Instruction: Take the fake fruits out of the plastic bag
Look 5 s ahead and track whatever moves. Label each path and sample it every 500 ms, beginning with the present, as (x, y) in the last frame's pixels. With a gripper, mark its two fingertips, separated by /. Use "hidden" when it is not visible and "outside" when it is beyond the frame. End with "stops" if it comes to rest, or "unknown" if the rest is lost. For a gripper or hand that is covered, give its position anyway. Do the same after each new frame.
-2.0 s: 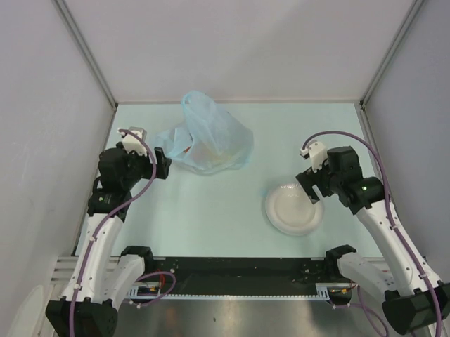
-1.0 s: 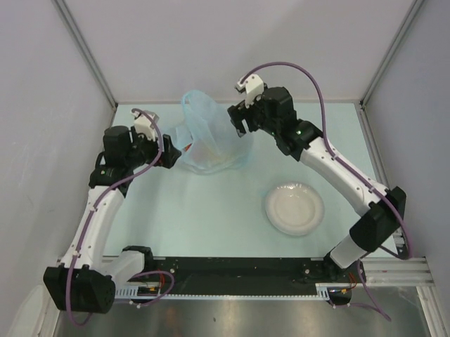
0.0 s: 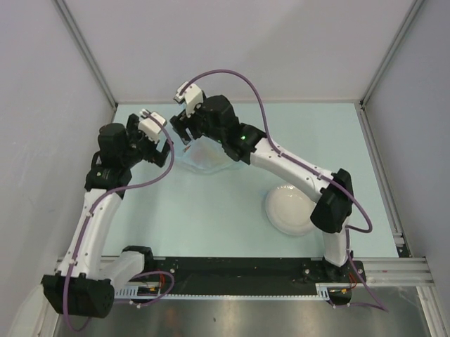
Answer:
light blue plastic bag: (210, 141) (212, 143) (227, 129) (257, 110) (290, 120) (292, 142) (300, 140) (297, 139) (285, 146) (282, 145) (283, 141)
orange-red fake tomato: (202, 151) (203, 151) (213, 144) (247, 136) (275, 142) (280, 152) (277, 147) (272, 143) hidden (274, 153) (270, 151)
red fake apple: (192, 144) (193, 144) (198, 145) (228, 141) (260, 142) hidden hidden (264, 136) hidden hidden (254, 139)
yellow fake banana bunch: (215, 154) (215, 154) (223, 153) (260, 131) (284, 114) hidden (292, 146) (288, 141) (299, 143) hidden (297, 142)
robot's left gripper: (149, 131)/(172, 147) (161, 137)/(177, 154) (196, 129)/(196, 129) (229, 58)/(229, 58) (258, 119)/(258, 119) (258, 154)/(258, 154) (267, 143)/(267, 143) (257, 132)/(257, 132) (242, 141)/(242, 141) (242, 156)/(242, 156) (244, 158)/(244, 158)
robot's right gripper: (175, 127)/(191, 111) (196, 114)/(202, 110) (247, 90)/(247, 90) (295, 45)/(295, 45) (345, 103)/(345, 103) (331, 141)/(358, 134) (295, 150)/(299, 147) (292, 135)/(294, 134) (256, 167)/(258, 165) (268, 155)/(285, 147) (266, 155)/(283, 144)

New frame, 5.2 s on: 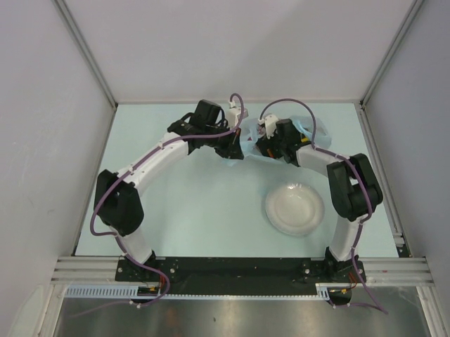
light blue plastic bag: (283, 140) (281, 138) (278, 141) (277, 141) (277, 143) (276, 140) (276, 147) (276, 143) (276, 138) stops
orange-red fake tomato: (269, 150) (266, 143) (272, 155) (278, 204) (286, 208) (288, 209) (286, 203) (289, 208) stops
yellow fake banana bunch: (297, 142) (294, 143) (291, 146) (288, 145) (291, 145) (290, 145) (287, 146) (284, 147) (283, 146) (283, 146) (287, 147)
robot's right gripper: (264, 154)/(280, 144) (264, 148)/(274, 140) (268, 159)/(276, 148) (277, 205)/(281, 199) (283, 208)/(290, 203) (281, 191)/(291, 176) (273, 158)/(280, 152) (259, 151)/(273, 143) (252, 137)/(270, 129) (253, 143)/(266, 136) (260, 137)/(272, 129)

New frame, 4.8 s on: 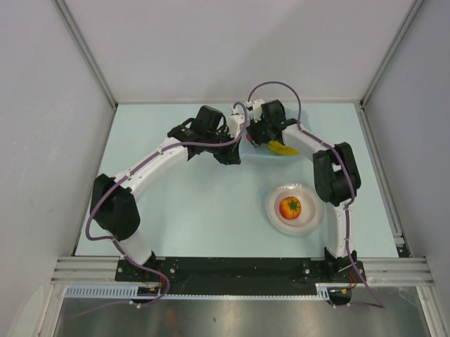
light blue plastic bag: (275, 137) (283, 138) (285, 138) (289, 138) (292, 141) (293, 142) (289, 138) stops
red fake apple: (255, 138) (271, 144) (290, 193) (302, 196) (306, 198) (299, 196) (301, 199) (303, 201) (304, 202) (304, 204) (306, 207)
yellow fake banana bunch: (283, 147) (292, 147) (288, 144) stops
robot's left gripper: (241, 162)/(241, 162) (242, 157)/(242, 157) (247, 157)/(247, 157) (250, 160)/(250, 160) (252, 165)/(252, 165) (252, 166)/(252, 166) (251, 163)/(251, 163) (247, 159)/(247, 159) stops
robot's right gripper: (254, 141)/(266, 134) (271, 153)/(282, 143) (295, 204)/(300, 192) (305, 202)/(311, 198) (307, 203)/(313, 202) (308, 202)/(317, 203) (290, 192)/(299, 178) (284, 219)/(290, 202) (288, 214)/(291, 204) (279, 211)/(281, 199) (276, 203)/(284, 180)

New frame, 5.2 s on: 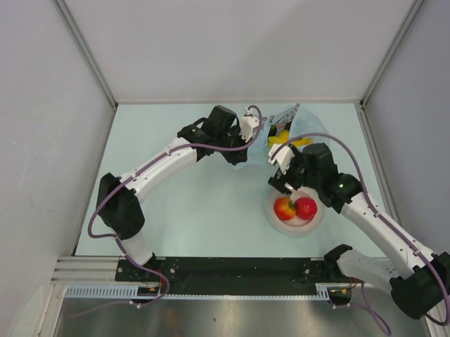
yellow fake banana bunch: (288, 145) (288, 145) (288, 145) (289, 145) (290, 140) (291, 167) (299, 204) (314, 216) (319, 214) (321, 209) (317, 207)
dark maroon fake fruit: (290, 127) hidden hidden hidden hidden hidden (297, 142) (298, 139) stops
robot's right gripper: (274, 183)/(285, 162) (271, 157)/(279, 147) (280, 144)/(289, 131) (283, 142)/(286, 136) (285, 127)/(290, 120) (260, 162)/(263, 154) (287, 199)/(289, 191) (305, 216)/(307, 208) (305, 220)/(306, 211) (304, 221)/(303, 213) (303, 220)/(302, 212)

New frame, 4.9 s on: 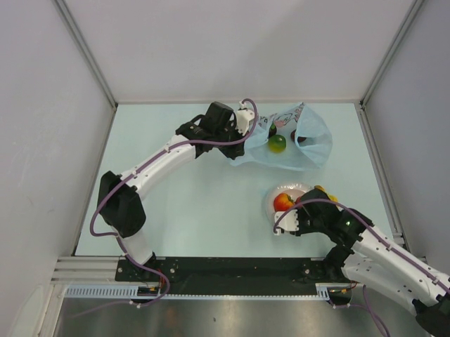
light blue plastic bag: (288, 139) (288, 139) (288, 139) (288, 139) (283, 141) (282, 139) (275, 141) (272, 143) (272, 143) stops
robot's left gripper: (244, 153)/(244, 153) (244, 153)/(244, 153) (245, 155)/(245, 155) (243, 154)/(243, 154) (234, 149)/(234, 149) (224, 153)/(224, 153) (218, 158)/(218, 158) (214, 161)/(214, 161) (225, 165)/(225, 165) (228, 165)/(228, 165) (230, 164)/(230, 164)
robot's right gripper: (303, 220)/(302, 212) (303, 224)/(301, 215) (301, 220)/(299, 196) (278, 167)/(286, 155) (255, 176)/(261, 170) (274, 148)/(283, 147) (252, 159)/(265, 155) (263, 152)/(277, 152) (267, 148)/(288, 149) (267, 142)/(283, 140) (268, 136)/(277, 132)

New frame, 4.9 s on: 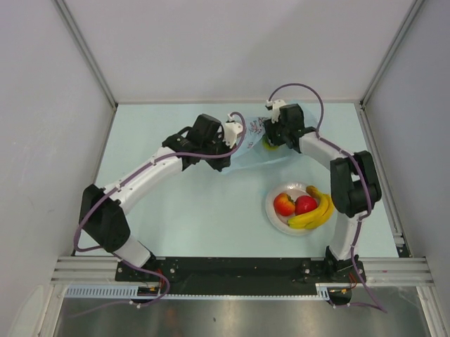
light blue plastic bag: (270, 140) (272, 140) (273, 140) (274, 141) (274, 142) (267, 145) (255, 151) (250, 158) (250, 166) stops
green-yellow fake citrus: (271, 142) (282, 168) (290, 186) (291, 188) (292, 190) stops
dark fake mangosteen with green cap: hidden hidden hidden hidden (269, 133) (260, 142) (243, 158) (233, 168) (227, 173) (225, 173) (227, 170)
dark maroon fake fruit: hidden hidden hidden hidden (297, 137) (285, 144) (263, 157) (252, 163) (249, 165) (246, 164) (244, 162)
robot's left gripper: (230, 164)/(230, 164) (232, 163)/(232, 163) (234, 160)/(234, 160) (236, 161)/(236, 161) (236, 161)/(236, 161) (236, 161)/(236, 161) (218, 144)/(218, 144) (217, 177)/(217, 177) (201, 184)/(201, 184) stops
robot's right gripper: (268, 140)/(277, 136) (276, 148)/(284, 139) (292, 190)/(298, 181) (290, 191)/(297, 182) (289, 196)/(302, 181) (278, 159)/(283, 153) (257, 149)/(260, 146) (238, 167)/(247, 154) (244, 200)/(255, 180) (244, 169)/(259, 153) (240, 171)/(255, 156)

